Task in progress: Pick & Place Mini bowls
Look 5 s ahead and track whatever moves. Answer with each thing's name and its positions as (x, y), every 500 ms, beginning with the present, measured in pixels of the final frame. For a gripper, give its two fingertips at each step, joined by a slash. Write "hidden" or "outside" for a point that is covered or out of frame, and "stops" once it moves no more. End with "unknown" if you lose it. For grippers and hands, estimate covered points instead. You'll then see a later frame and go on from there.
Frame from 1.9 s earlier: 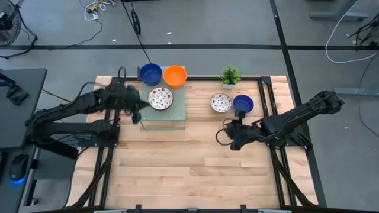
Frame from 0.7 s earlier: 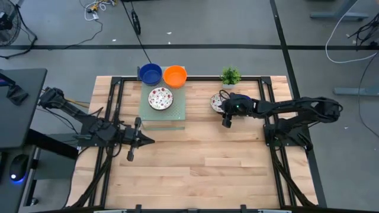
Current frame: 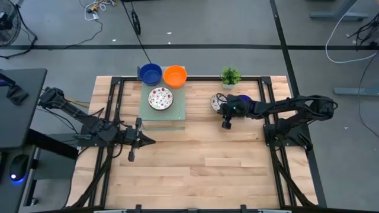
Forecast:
small floral patterned bowl: (221, 103) (209, 127) (204, 136) (199, 146) (194, 156) (191, 160) (186, 158) (178, 139) (169, 113) (162, 92) (161, 94)
robot's left gripper: (156, 142)/(156, 142) (162, 146)/(162, 146) (174, 142)/(172, 151) (186, 154)/(183, 162) (186, 159)/(184, 164) (182, 167)/(182, 168) (180, 168)/(180, 168) (171, 143)/(171, 144) (162, 106)/(162, 106) stops
robot's right gripper: (217, 113)/(217, 112) (209, 136)/(209, 135) (204, 161)/(204, 160) (200, 165)/(200, 165) (200, 165)/(200, 165) (197, 167)/(196, 165) (204, 171)/(199, 165) (208, 166)/(205, 161) (206, 161)/(204, 156) stops

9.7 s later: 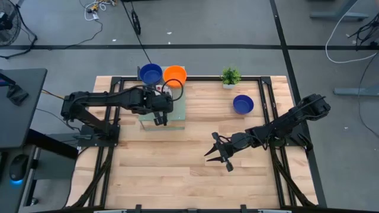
small blue bowl: (243, 105) (243, 105) (243, 105) (243, 105) (243, 105) (225, 115) (205, 153) (194, 156) (191, 158) (188, 160) (162, 135)
robot's left gripper: (162, 102)/(162, 102) (162, 100)/(162, 100) (155, 111)/(155, 111) (164, 134)/(164, 134) (163, 140)/(163, 140) (165, 136)/(165, 142) (187, 150)/(185, 159) (190, 157)/(186, 165) (187, 164)/(186, 165) (182, 170)/(182, 170) (163, 152)/(163, 152)
robot's right gripper: (207, 161)/(205, 156) (205, 154)/(204, 149) (225, 124)/(227, 120) (236, 111)/(239, 107) (231, 112)/(235, 107) (223, 124)/(223, 123) (213, 159)/(213, 159) (202, 165)/(202, 165) (200, 165)/(200, 164) (197, 171)/(192, 166) (207, 177)/(202, 171)

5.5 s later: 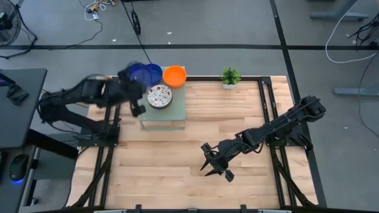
small blue bowl: (139, 75) (145, 66) (147, 67) (149, 70) (150, 73) stops
robot's left gripper: (146, 89)/(146, 89) (152, 73)/(152, 73) (154, 76)/(154, 76) (155, 77)/(155, 77) (154, 75)/(156, 78) (149, 70)/(151, 72) (139, 90)/(139, 90) (140, 99)/(141, 99) stops
robot's right gripper: (205, 176)/(201, 170) (205, 175)/(201, 170) (205, 175)/(201, 170) (205, 175)/(201, 170) (205, 175)/(201, 170) (205, 175)/(201, 170) (204, 153)/(202, 148) (225, 120)/(225, 119) (239, 123)/(239, 123) (241, 124)/(241, 123) (239, 126)/(239, 125)

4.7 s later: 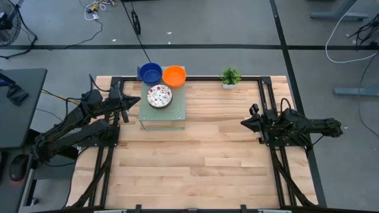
robot's left gripper: (141, 98)/(141, 98) (141, 98)/(141, 98) (141, 98)/(141, 98) (141, 99)/(141, 99) (141, 99)/(141, 99) (141, 100)/(141, 100) (146, 108)/(146, 108) (146, 121)/(146, 121) (147, 132)/(147, 132) (149, 134)/(148, 135) (148, 134)/(148, 134)
robot's right gripper: (241, 123)/(241, 123) (238, 127)/(238, 127) (235, 129)/(235, 129) (237, 124)/(237, 124) stops

